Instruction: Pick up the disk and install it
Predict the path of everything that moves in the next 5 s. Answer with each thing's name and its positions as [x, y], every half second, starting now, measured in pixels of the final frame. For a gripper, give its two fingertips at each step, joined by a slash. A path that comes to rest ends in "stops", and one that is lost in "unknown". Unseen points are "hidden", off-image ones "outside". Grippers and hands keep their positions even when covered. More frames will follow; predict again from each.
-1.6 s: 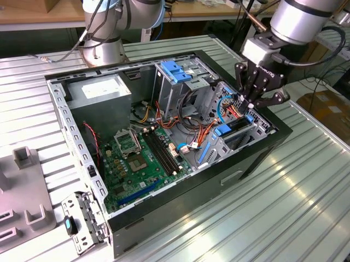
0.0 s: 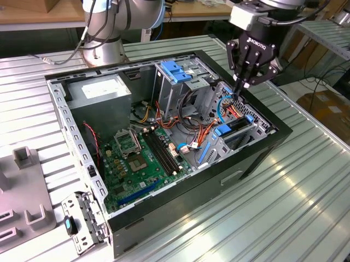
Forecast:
gripper: [238, 91]/[241, 93] [233, 88]/[240, 93] [232, 90]/[239, 95] [232, 93]/[239, 98] [234, 97]/[236, 98] [233, 98]/[236, 99] [233, 99]/[235, 101] [234, 102]/[237, 103] [237, 105]/[239, 107] [238, 108]/[240, 110] [240, 112]/[242, 114]

